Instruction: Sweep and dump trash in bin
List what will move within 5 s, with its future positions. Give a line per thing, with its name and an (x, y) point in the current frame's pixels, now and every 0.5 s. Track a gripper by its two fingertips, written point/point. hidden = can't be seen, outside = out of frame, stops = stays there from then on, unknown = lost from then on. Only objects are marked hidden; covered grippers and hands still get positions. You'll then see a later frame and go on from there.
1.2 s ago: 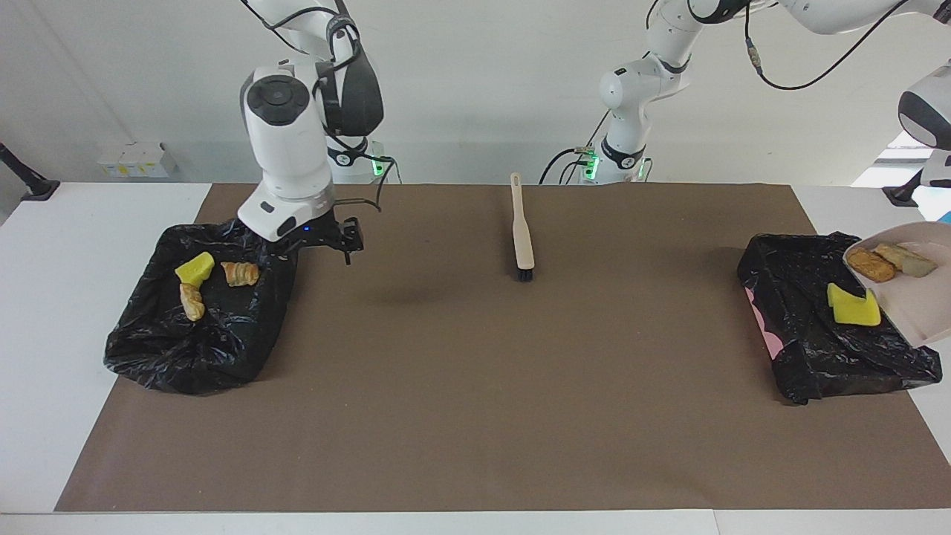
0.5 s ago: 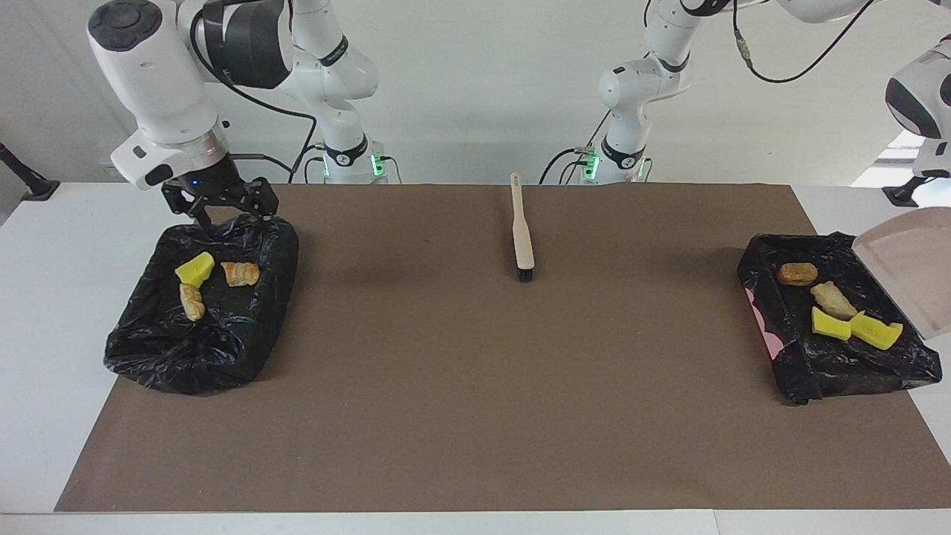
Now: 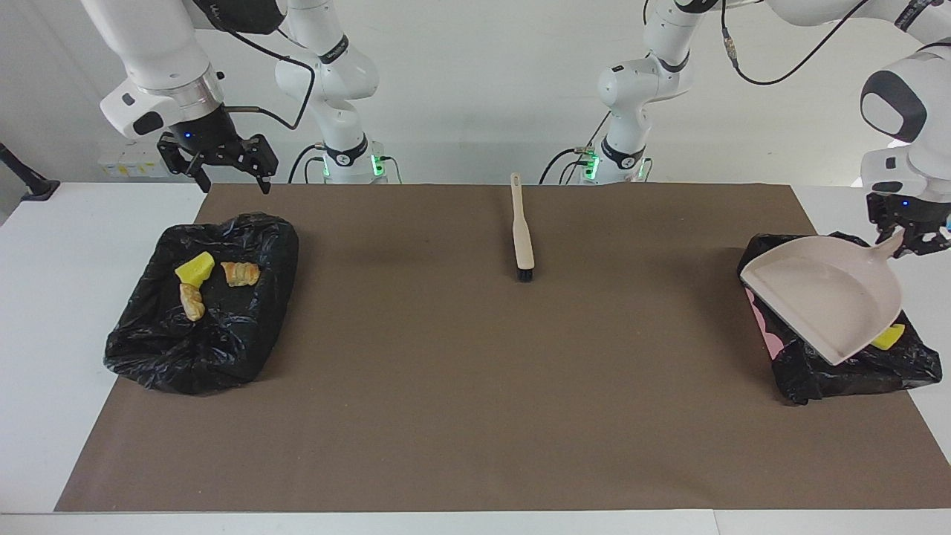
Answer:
beige plastic dustpan: (826, 293) (728, 329) (631, 363) (560, 385) (537, 381) stops
robot's left gripper: (888, 241)/(903, 252) (742, 270)/(758, 277) (623, 294)/(639, 296) (545, 328)/(560, 328) (524, 329)/(538, 329) (520, 324)/(546, 324) (559, 305)/(604, 306) (671, 246)/(722, 253) (730, 182)/(784, 189) (743, 176)/(799, 181) (744, 176)/(799, 181)

